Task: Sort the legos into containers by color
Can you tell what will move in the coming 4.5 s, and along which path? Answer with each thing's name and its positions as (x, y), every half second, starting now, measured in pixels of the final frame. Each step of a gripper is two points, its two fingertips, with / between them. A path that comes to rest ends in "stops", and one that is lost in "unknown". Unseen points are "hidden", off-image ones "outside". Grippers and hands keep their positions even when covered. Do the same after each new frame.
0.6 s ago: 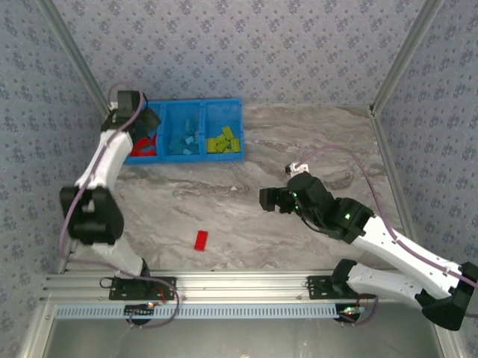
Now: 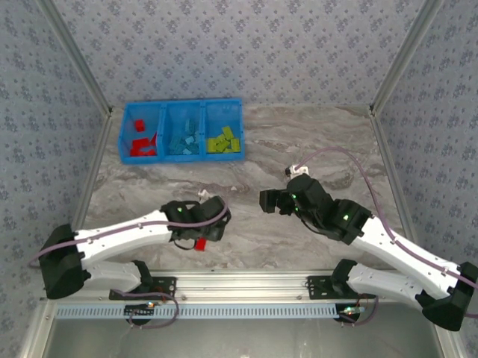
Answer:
red rectangular lego brick: (201, 240) hidden hidden hidden hidden hidden hidden (152, 129) stops
robot's left gripper: (200, 223)/(217, 227) (196, 240)/(210, 243) (202, 233)/(210, 234) (177, 169)/(184, 166) (136, 117)/(142, 113) (135, 123)/(144, 117) (162, 149)/(178, 145) (143, 181)/(170, 179) (134, 182)/(159, 179) (137, 175)/(161, 172)
robot's right gripper: (265, 194)/(292, 191) (264, 195)/(291, 193) (246, 223)/(270, 215) (235, 212)/(259, 201) (245, 195)/(269, 188) (250, 194)/(273, 188) (309, 173)/(338, 180) (339, 186)/(364, 196) (322, 170)/(348, 174) (322, 169)/(347, 172)

